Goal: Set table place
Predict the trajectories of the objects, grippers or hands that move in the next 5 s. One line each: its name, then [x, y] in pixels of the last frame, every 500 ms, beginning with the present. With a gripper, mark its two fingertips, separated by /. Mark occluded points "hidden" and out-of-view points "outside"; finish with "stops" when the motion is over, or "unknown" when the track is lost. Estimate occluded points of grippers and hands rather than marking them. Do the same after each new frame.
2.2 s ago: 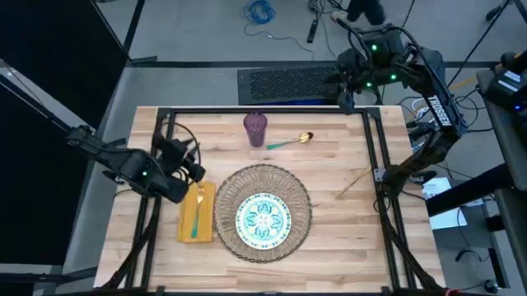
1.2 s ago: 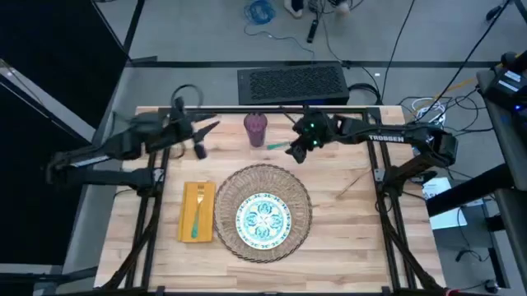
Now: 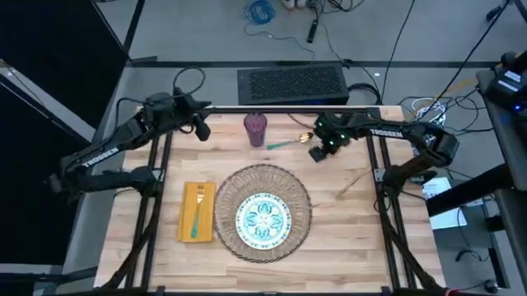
gold knife: [354, 182] hidden hidden hidden hidden hidden hidden hidden hidden [351, 192] [347, 191]
right gripper: [324, 147]/[333, 139] [333, 166]/[339, 154] [342, 185]/[344, 169] [347, 197]/[347, 179] [347, 195]/[346, 181] [349, 191]/[347, 183] [350, 188]/[348, 184] [351, 189]/[348, 185] stops

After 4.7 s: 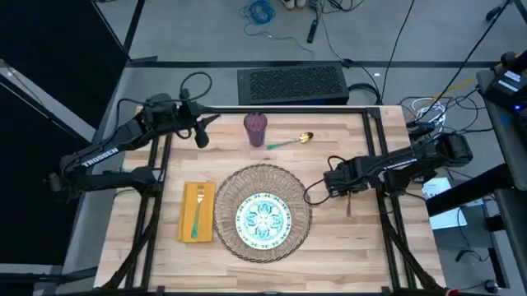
gold knife: [350, 192] [346, 191] [337, 188] [323, 191] [317, 194] [315, 195] [314, 199] [315, 198] [316, 197] [316, 190] [321, 190]
right gripper: [351, 192]/[348, 187] [347, 192]/[345, 187] [336, 190]/[337, 186] [321, 190]/[325, 187] [315, 193]/[319, 190] [313, 196]/[317, 193] [312, 199]/[316, 196] [313, 199]/[316, 196] [314, 198]/[318, 194] [315, 191]/[317, 187] [319, 192]/[321, 188]

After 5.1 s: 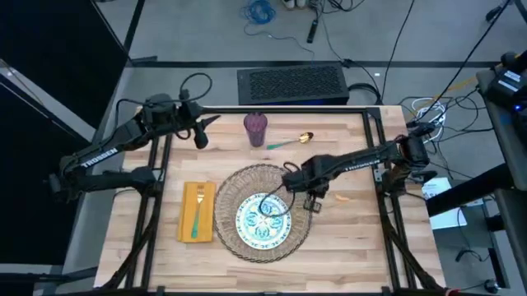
gold knife: [322, 191] [322, 201] [322, 211] [322, 221] [319, 216] stops
right gripper: [320, 192]/[322, 188] [321, 201]/[321, 199] [323, 210]/[320, 209] [324, 220]/[319, 220] [322, 215]/[318, 215] [319, 211]/[315, 211] stops

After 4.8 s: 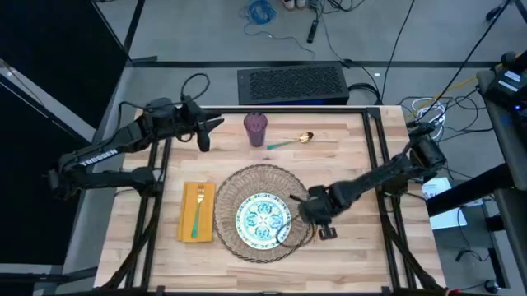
left gripper: [221, 114]/[225, 119] [222, 120]/[225, 126] [223, 124]/[225, 130] [223, 125]/[226, 132] [224, 125]/[226, 132] [224, 126]/[226, 132] [224, 128]/[226, 134] stops

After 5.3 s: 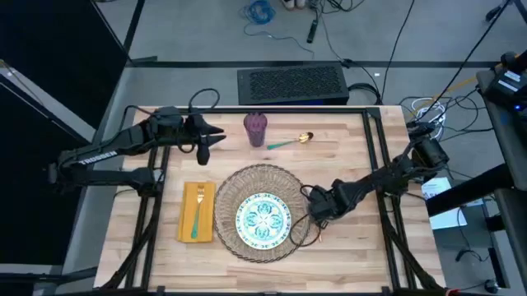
left gripper: [225, 130]/[226, 136] [225, 130]/[226, 136] [225, 130]/[226, 136] [225, 130]/[226, 136] [224, 131]/[226, 137] [215, 135]/[216, 142] [207, 137]/[207, 145] [206, 133]/[207, 140] stops
right gripper: [320, 216]/[315, 213] [322, 221]/[315, 217] [322, 222]/[313, 217] [321, 222]/[311, 218] [318, 213]/[308, 206] [312, 198]/[303, 189] [308, 186]/[301, 175] [295, 144]/[295, 131] [293, 142]/[292, 128] [294, 146]/[292, 132] [295, 146]/[292, 135]

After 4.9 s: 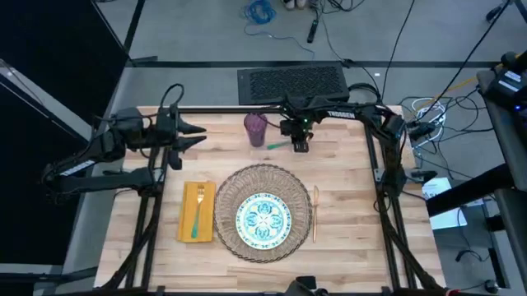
gold spoon with green handle: [291, 141] [291, 141] [293, 140] [295, 139] [299, 145] [315, 185] [330, 219] [340, 224] [333, 220] stops
left gripper: [207, 130]/[207, 137] [207, 130]/[207, 137] [207, 130]/[207, 138] [207, 130]/[207, 138] [207, 129]/[207, 137] [210, 127]/[211, 134] [216, 124]/[217, 131] [228, 123]/[230, 129] [229, 124]/[230, 131] stops
right gripper: [295, 147]/[292, 134] [294, 144]/[292, 137] [295, 142]/[294, 137] [296, 140]/[295, 136] [301, 147]/[299, 143] [317, 185]/[314, 182] [333, 218]/[329, 216] [342, 222]/[338, 222] [335, 217]/[331, 217] [330, 214]/[326, 214] [336, 214]/[328, 214]

